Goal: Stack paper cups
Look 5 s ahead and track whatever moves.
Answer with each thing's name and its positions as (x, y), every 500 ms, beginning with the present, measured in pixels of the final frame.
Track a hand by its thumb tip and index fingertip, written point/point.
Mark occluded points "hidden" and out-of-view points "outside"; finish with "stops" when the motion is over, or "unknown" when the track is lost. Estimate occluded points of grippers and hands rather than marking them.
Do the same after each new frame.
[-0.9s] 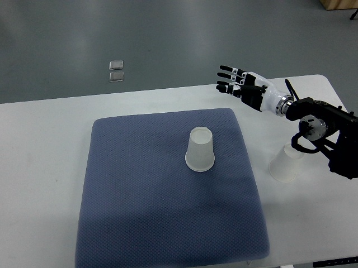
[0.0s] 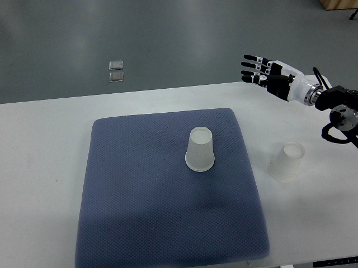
white paper cup: (286, 162) (286, 162) (286, 162) (286, 162) (286, 162) (286, 162) (286, 162) (285, 162) (283, 162) (270, 121) (241, 93)
robot hand: (243, 79)/(242, 78) (268, 111)/(254, 97) (293, 143)/(266, 117) (302, 161)/(271, 130) (303, 169)/(273, 138) (301, 168)/(274, 140) (299, 167)/(274, 143) (296, 166)/(274, 147) (292, 164)/(274, 149) (280, 121)/(261, 105) (253, 94)/(233, 77)

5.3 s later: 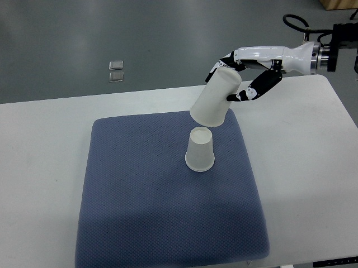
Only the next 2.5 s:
white paper cup: (214, 98) (207, 111) (205, 119) (203, 125) (201, 135) (200, 147)
robot hand: (227, 99)/(206, 82) (219, 112)/(199, 96) (216, 120)/(197, 104) (214, 126)/(195, 110) (216, 130)/(192, 106) (221, 132)/(191, 98)

